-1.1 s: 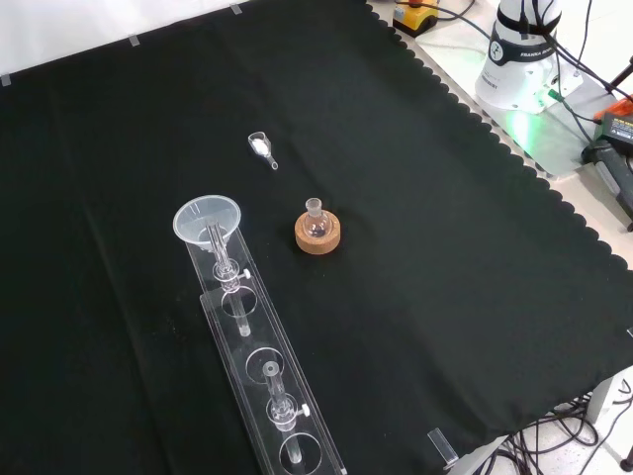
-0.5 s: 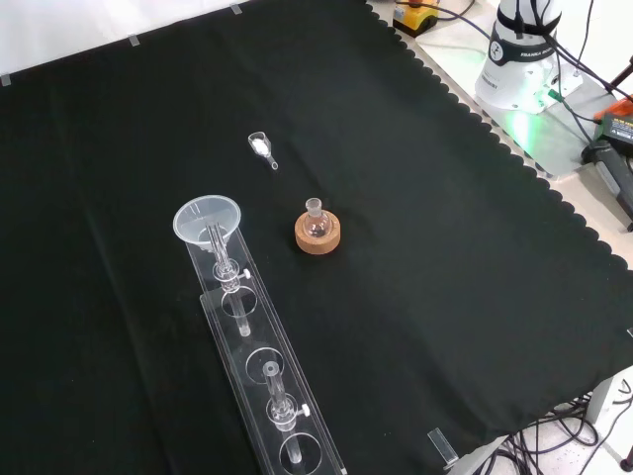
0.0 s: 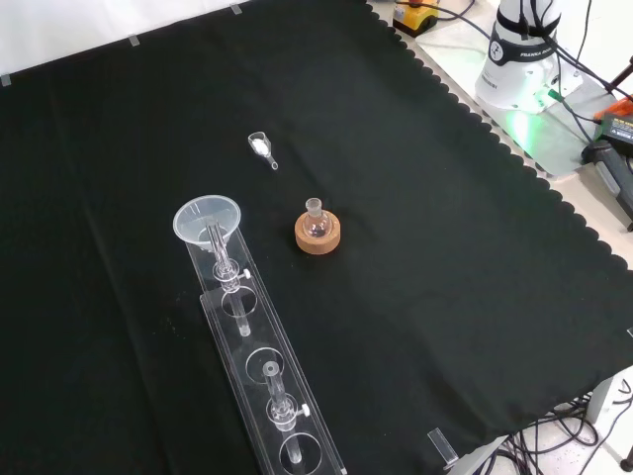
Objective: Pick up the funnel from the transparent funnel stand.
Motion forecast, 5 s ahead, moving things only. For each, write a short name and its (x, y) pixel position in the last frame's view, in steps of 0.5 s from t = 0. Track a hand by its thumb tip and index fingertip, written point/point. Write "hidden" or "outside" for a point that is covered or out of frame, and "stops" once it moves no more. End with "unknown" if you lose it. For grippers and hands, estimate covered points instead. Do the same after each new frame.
translucent plastic funnel: (208, 224) (208, 224) (208, 224) (208, 224) (208, 224) (208, 224) (208, 224) (208, 224) (208, 224) (216, 224) (229, 224)
white five-fingered robot hand: outside outside (261, 27)/(161, 1) (222, 87)/(123, 67) (222, 129)/(123, 118) (244, 176)/(141, 171) (265, 215)/(160, 217) (266, 232)/(161, 236) (260, 233)/(156, 241) (263, 234)/(163, 241) (273, 243)/(180, 242)

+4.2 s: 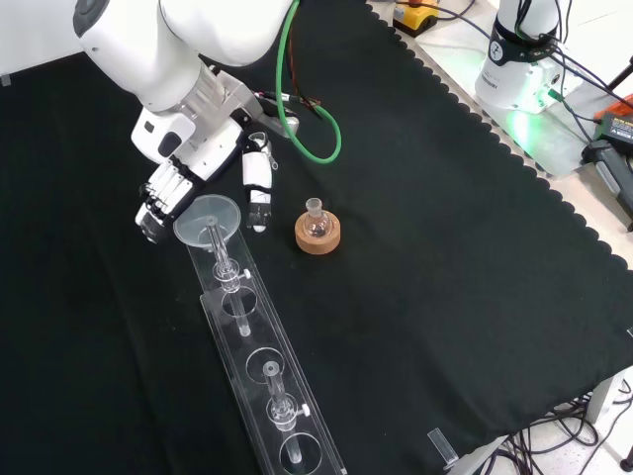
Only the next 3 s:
translucent plastic funnel: (208, 224) (221, 224) (235, 224) (247, 219) (253, 198) (250, 150) (275, 52)
transparent acrylic funnel stand: (261, 352) (266, 352) (270, 352) (274, 352) (274, 348) stops
white five-fingered robot hand: (257, 230)/(153, 239) (267, 238)/(170, 241) (277, 246)/(187, 243) (286, 248)/(202, 239) (294, 225)/(213, 211) (295, 174)/(209, 157) (324, 65)/(234, 53)

